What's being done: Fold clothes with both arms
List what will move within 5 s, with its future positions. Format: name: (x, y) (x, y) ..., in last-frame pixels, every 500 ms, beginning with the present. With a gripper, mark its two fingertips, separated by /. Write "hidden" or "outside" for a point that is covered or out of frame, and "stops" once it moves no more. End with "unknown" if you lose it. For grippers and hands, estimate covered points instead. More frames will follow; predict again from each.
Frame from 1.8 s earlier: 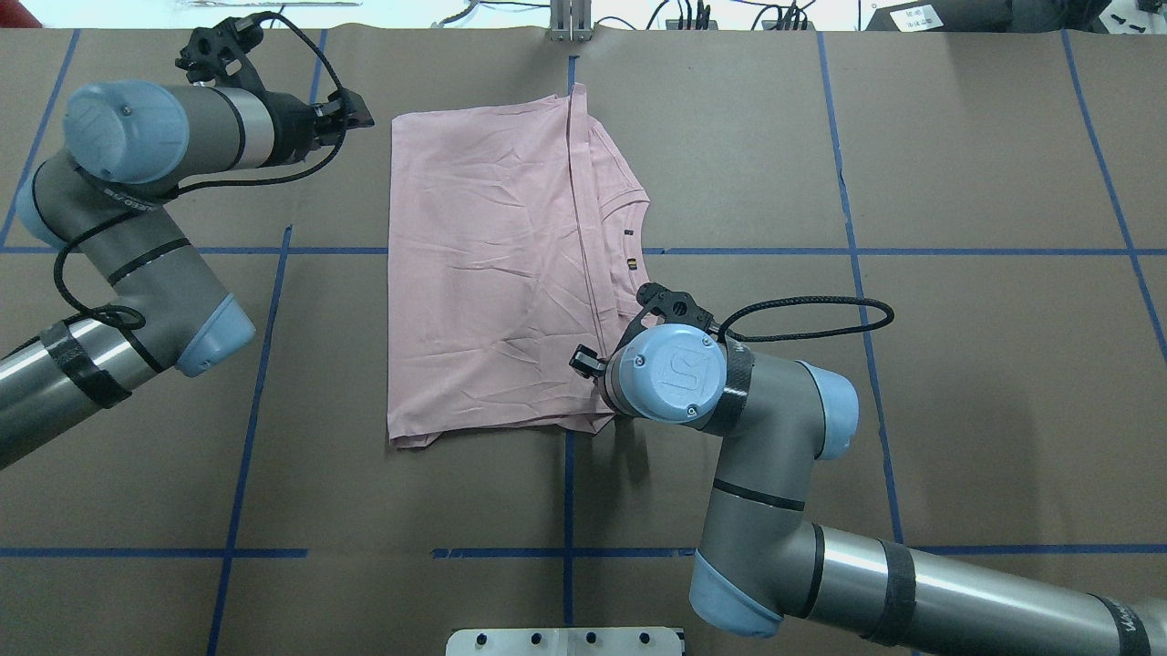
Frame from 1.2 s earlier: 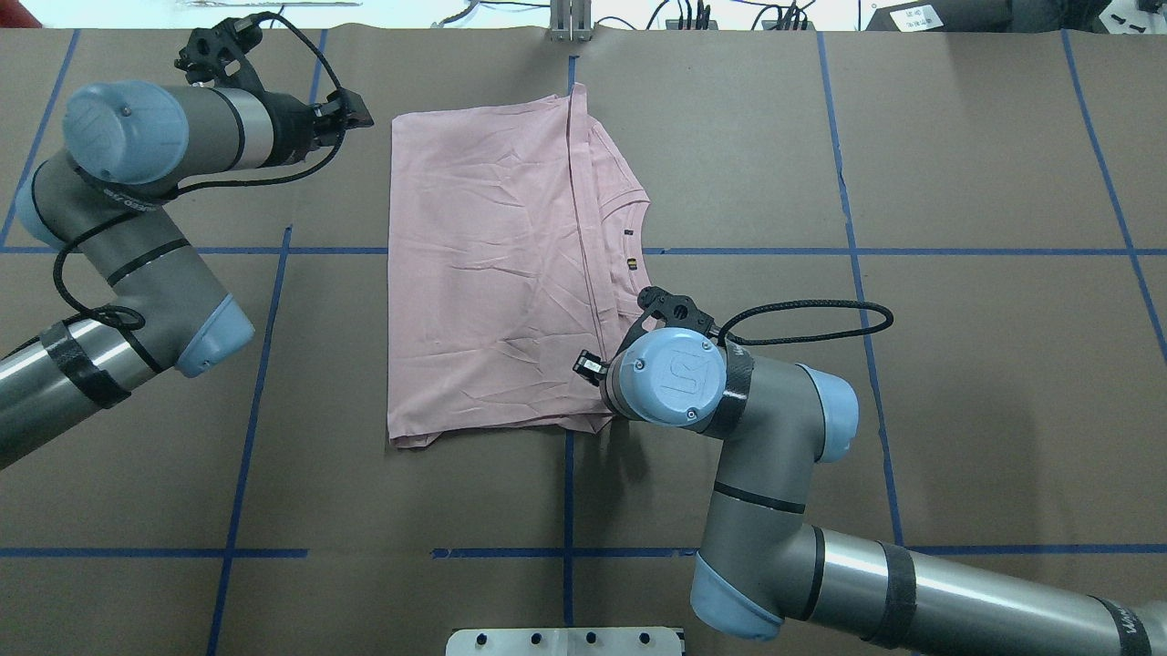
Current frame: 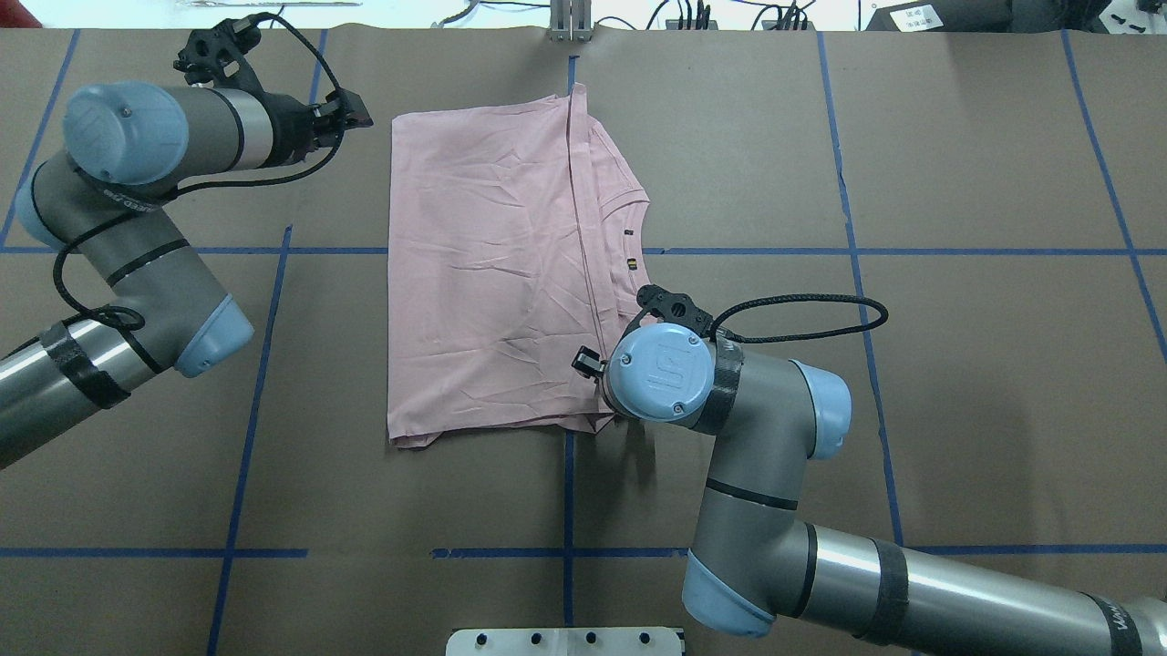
pink shirt: (509, 270) (509, 270) (510, 271) (511, 276) (512, 282) (521, 305) (522, 306) (522, 306) (523, 307) (534, 322) (560, 376)
robot's left gripper: (337, 136)/(369, 118) (337, 136)/(369, 118) (336, 137)/(368, 118) (334, 138)/(366, 118) (328, 202)/(358, 178) (359, 399)/(394, 365) (378, 481)/(415, 447) (388, 488)/(420, 460) (394, 479)/(403, 471) (404, 472)/(404, 471) (383, 490)/(384, 489)
robot's right gripper: (603, 380)/(638, 399) (605, 382)/(637, 399) (612, 389)/(629, 399) (605, 388)/(609, 390) (606, 393)/(609, 395) (617, 424)/(621, 425) (616, 427)/(619, 428) (614, 426)/(618, 428) (615, 425)/(618, 427) (632, 434)/(636, 436) (681, 454)/(685, 457)

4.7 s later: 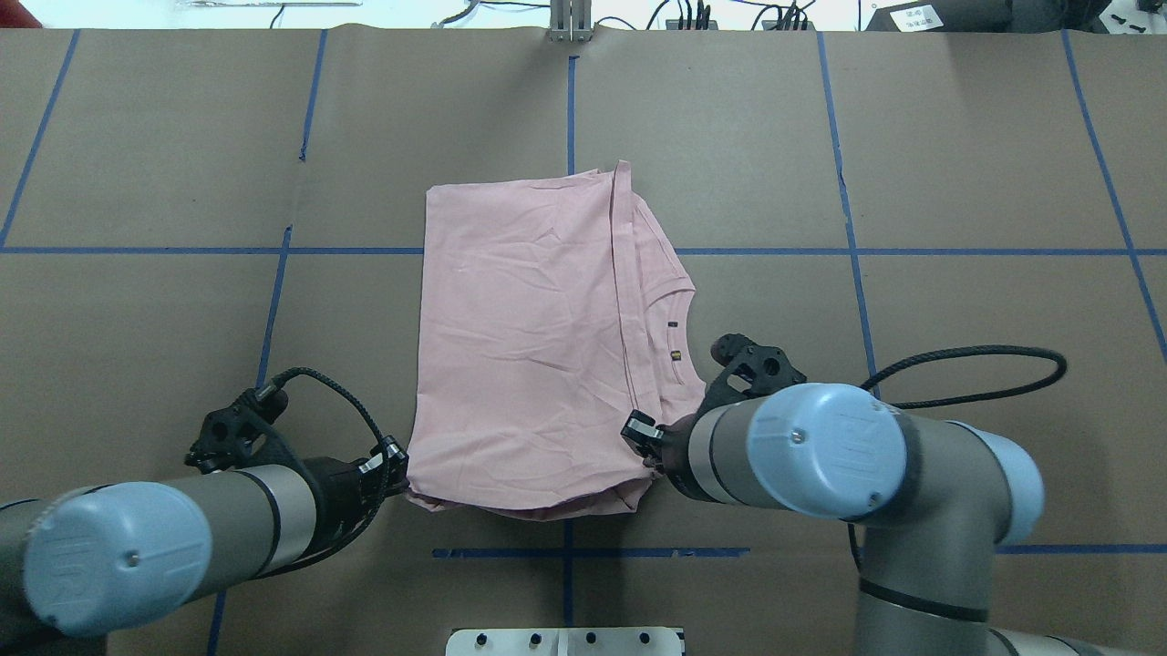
pink shirt: (545, 346) (566, 380) (567, 348) (572, 341) (576, 334) (578, 329) (576, 321) (578, 308) (583, 294) (587, 282) (587, 282)
robot's left gripper: (401, 478)/(402, 477) (396, 455)/(396, 454) (419, 286)/(420, 286) (416, 263)/(417, 263) (427, 231)/(428, 231) (434, 225)/(434, 225) (433, 217)/(436, 215) (403, 168)/(446, 143) (368, 151)/(428, 121) (187, 118)/(255, 115) outside
robot's right gripper: (650, 456)/(654, 459) (675, 403)/(679, 406) (629, 261)/(632, 264) (635, 253)/(638, 256) (656, 244)/(659, 247) (665, 240)/(668, 243) (650, 226)/(653, 229) (654, 155)/(667, 166) (688, 112)/(736, 148) (832, 86)/(892, 111) (1047, 45)/(1116, 52)

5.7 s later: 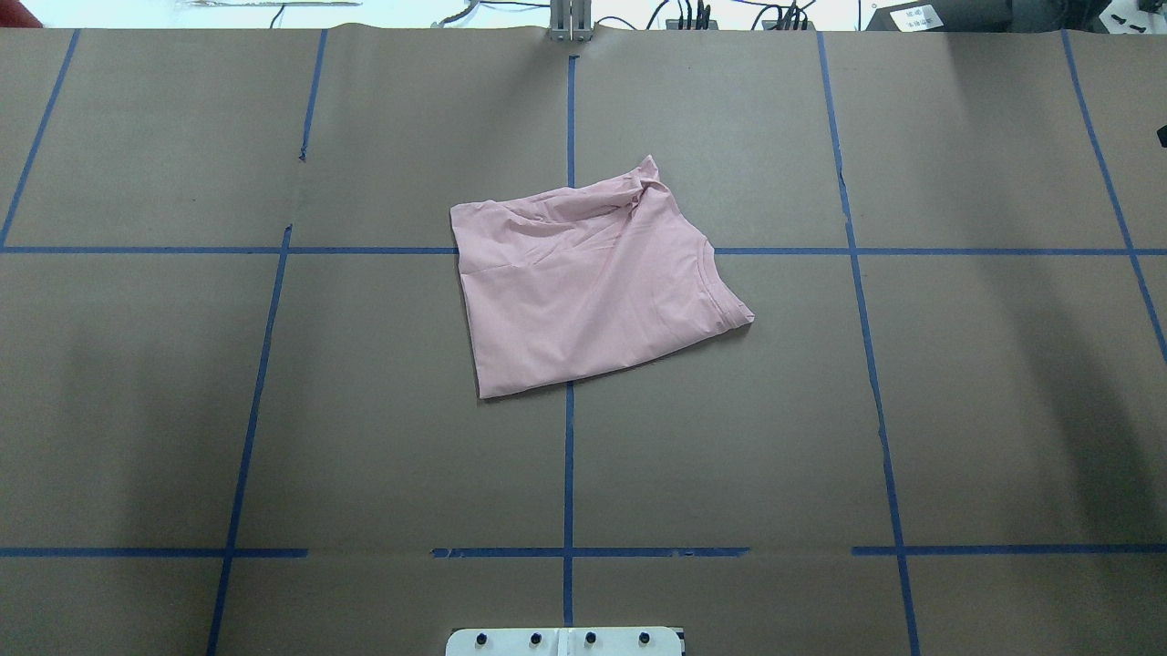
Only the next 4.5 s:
robot's right gripper: (1160, 143)/outside (1129, 176)/outside (1129, 185)/outside (1125, 181)/outside (1128, 187)/outside (1131, 189)/outside (1132, 194)/outside (1133, 193)/outside (1128, 200)/outside (1130, 203)/outside

